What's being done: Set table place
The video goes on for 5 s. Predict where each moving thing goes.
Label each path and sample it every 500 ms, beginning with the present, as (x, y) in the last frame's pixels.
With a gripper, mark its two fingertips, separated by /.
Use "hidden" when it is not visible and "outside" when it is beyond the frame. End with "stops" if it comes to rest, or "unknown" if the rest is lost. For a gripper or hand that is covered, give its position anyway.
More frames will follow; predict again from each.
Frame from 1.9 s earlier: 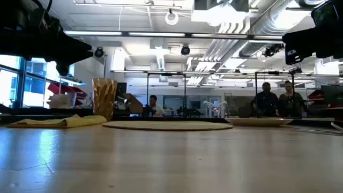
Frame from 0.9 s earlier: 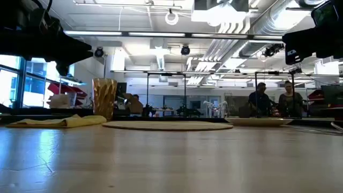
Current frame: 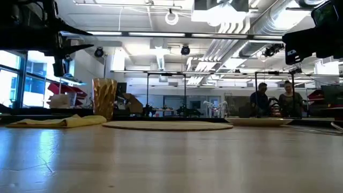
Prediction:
left gripper: (93, 35)/(93, 46) outside outside outside outside (95, 50)/(101, 53) outside outside outside outside outside

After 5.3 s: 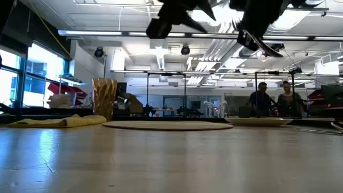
metal fork: (263, 45) (316, 109) (320, 129) stops
amber textured cup: (105, 99) (105, 99) (105, 99) (105, 99) (105, 99) (105, 99) (105, 99) (119, 101) (145, 108) (152, 110) (157, 110)
left gripper: (216, 21)/(207, 33) (211, 13)/(199, 30) (211, 12)/(198, 29) (166, 27)/(159, 38) (121, 41)/(119, 46) (88, 55)/(87, 55) (93, 77)/(84, 77) (87, 104)/(80, 103) (88, 108)/(81, 107) (124, 96)/(111, 102) (154, 99)/(140, 106)
right gripper: (252, 47)/(256, 49) (304, 109)/(310, 109) (318, 130)/(324, 130) (301, 113)/(306, 113) (284, 95)/(288, 96) (271, 80)/(274, 82) (266, 71)/(271, 79) (249, 57)/(260, 73) (240, 54)/(253, 69) stops

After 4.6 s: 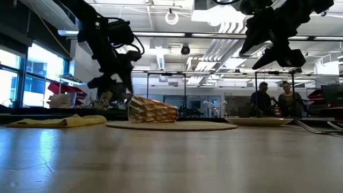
amber textured cup: (153, 110) (158, 110) (133, 86) (113, 75) (88, 94) (85, 97) (88, 99) stops
left gripper: (132, 94)/(118, 101) (159, 100)/(146, 107) (137, 74)/(130, 78) (119, 62)/(117, 62) (96, 85)/(94, 85) (93, 89)/(91, 89) (97, 90)/(94, 90) (100, 87)/(95, 86) (114, 59)/(108, 60) (97, 65)/(90, 67) (53, 102)/(47, 103)
right gripper: (240, 54)/(252, 69) (240, 54)/(252, 69) (239, 54)/(251, 69) (239, 54)/(251, 68) (241, 53)/(253, 68) (241, 53)/(254, 69) (241, 54)/(254, 69) (241, 54)/(254, 69) (241, 54)/(254, 69) (247, 52)/(256, 69) (255, 49)/(261, 67)

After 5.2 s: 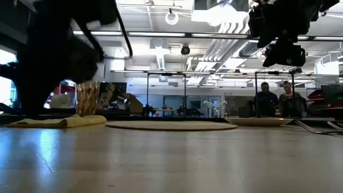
yellow cloth napkin: (59, 122) (59, 122) (56, 125) (50, 130) (50, 130) (50, 130) (49, 131) (49, 131) (51, 131) (88, 110) (125, 88)
left gripper: (35, 117)/(29, 117) (60, 112)/(56, 112) (58, 127)/(54, 127) (11, 72)/(7, 71) (54, 100)/(44, 99) (67, 119)/(63, 118) (68, 116)/(64, 116) (54, 121)/(48, 121) (61, 122)/(56, 122) (98, 74)/(95, 75) (136, 26)/(134, 28)
right gripper: (258, 47)/(263, 66) (252, 51)/(258, 68) (257, 46)/(264, 65) (248, 52)/(256, 68) (246, 54)/(254, 70) (245, 54)/(254, 70) (245, 54)/(254, 70) (245, 54)/(254, 70) (245, 54)/(254, 70) (238, 32)/(237, 49) (231, 9)/(221, 27)

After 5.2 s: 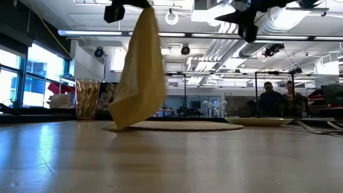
yellow cloth napkin: (139, 79) (147, 101) (140, 120) (141, 115) (149, 90) (170, 59) (204, 92) (227, 109) (228, 110) (229, 114) (228, 119)
right gripper: (228, 0)/(214, 19) (182, 0)/(179, 14) (171, 43)/(177, 54) (183, 91)/(192, 94) (168, 58)/(173, 61) outside outside (220, 58)/(230, 58) (236, 74)/(254, 78) (254, 99)/(279, 107) (263, 118)/(267, 118)

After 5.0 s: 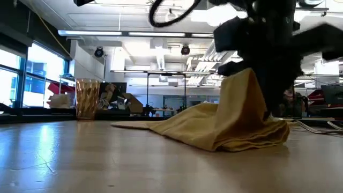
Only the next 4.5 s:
yellow cloth napkin: (228, 119) (198, 40) (188, 106) (190, 116) (190, 119) (185, 97) (176, 88) (168, 93) (166, 87) (177, 79)
left gripper: outside outside outside outside outside outside outside outside (178, 20)/(164, 20) (154, 60)/(140, 55)
right gripper: (263, 118)/(267, 118) outside (219, 50)/(225, 50) (230, 83)/(236, 83) (230, 85)/(237, 85) outside outside outside outside outside

